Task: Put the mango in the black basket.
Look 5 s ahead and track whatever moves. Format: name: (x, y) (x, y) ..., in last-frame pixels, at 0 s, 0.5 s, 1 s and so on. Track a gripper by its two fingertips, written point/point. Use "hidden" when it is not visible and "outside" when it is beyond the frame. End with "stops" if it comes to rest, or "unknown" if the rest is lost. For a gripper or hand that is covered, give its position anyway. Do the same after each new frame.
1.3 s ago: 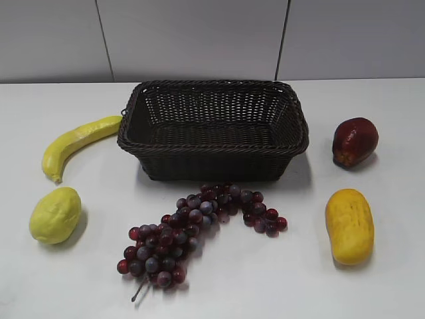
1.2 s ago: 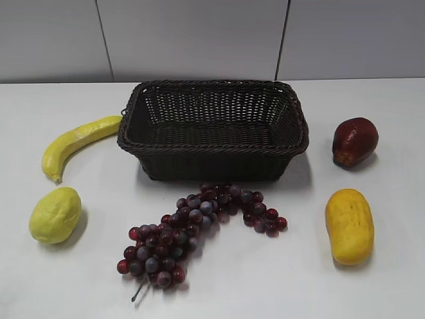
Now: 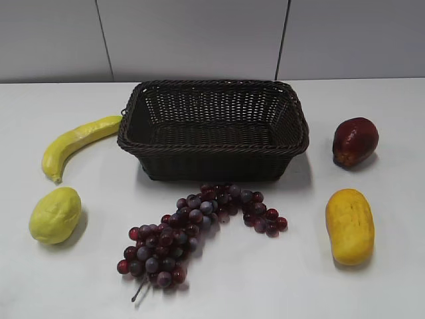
orange-yellow mango: (350, 227) (350, 227) (351, 227) (356, 218) (348, 166) (289, 98) (244, 122) (239, 132) stops
robot's right gripper: outside (363, 189)/(409, 190) (330, 225)/(371, 226) (330, 232)/(367, 232) (324, 168)/(361, 170) (244, 79)/(278, 77) (222, 134)/(247, 124) (221, 139)/(246, 124) (260, 23)/(292, 10) (377, 107)/(417, 89) outside

